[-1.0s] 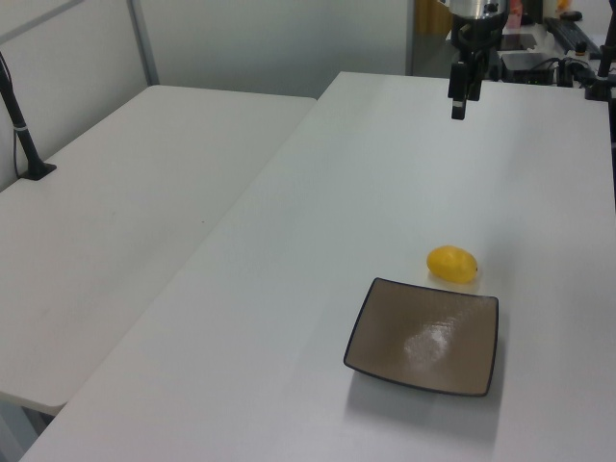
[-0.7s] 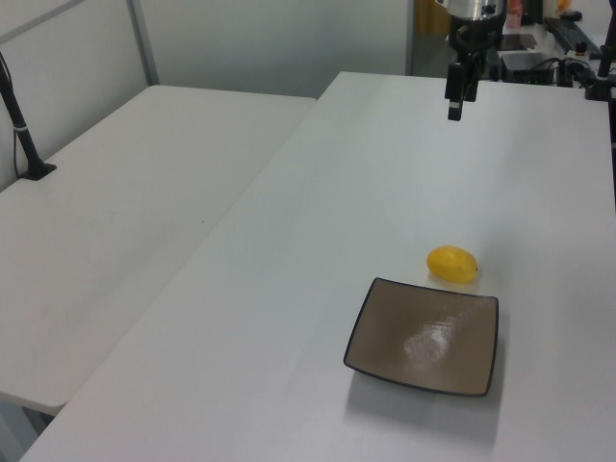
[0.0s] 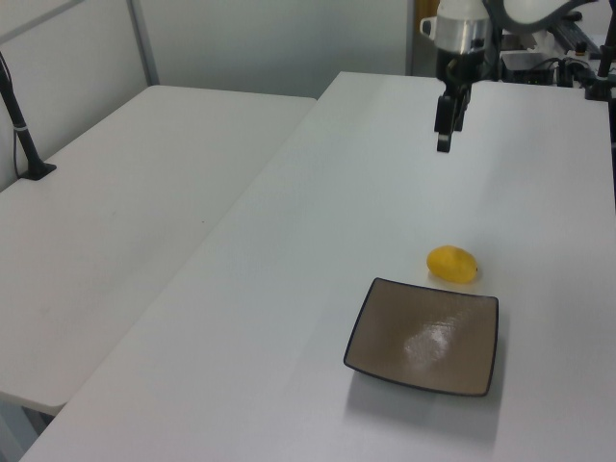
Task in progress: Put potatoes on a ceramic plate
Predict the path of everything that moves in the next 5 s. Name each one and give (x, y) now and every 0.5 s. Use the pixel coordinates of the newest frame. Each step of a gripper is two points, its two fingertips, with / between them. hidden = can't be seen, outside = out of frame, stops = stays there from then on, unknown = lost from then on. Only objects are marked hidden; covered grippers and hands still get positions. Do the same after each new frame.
yellow potato: (452, 264) (452, 264) (452, 264) (456, 271) (462, 272) (460, 263) (435, 224) (428, 215) (427, 255) (419, 312) (404, 336)
gripper: (455, 133)/(443, 151) (441, 176)/(429, 198) (443, 224)/(432, 248) (452, 251)/(443, 277) (456, 258)/(449, 282) (451, 255)/(445, 273) (428, 215)/(419, 231) (419, 200)/(408, 213) (422, 235)/(413, 250) (421, 271)/(412, 292) (420, 262)/(408, 287)

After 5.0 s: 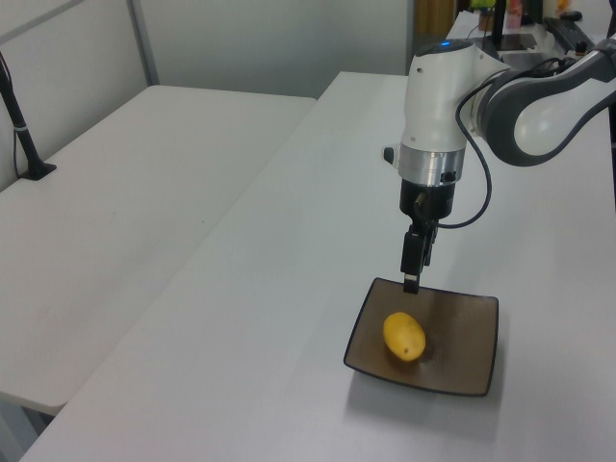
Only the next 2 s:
gripper: (420, 263)/(408, 288) (450, 194)/(440, 224) (473, 135)/(460, 163) (473, 111)/(456, 133) (468, 100)/(450, 118)

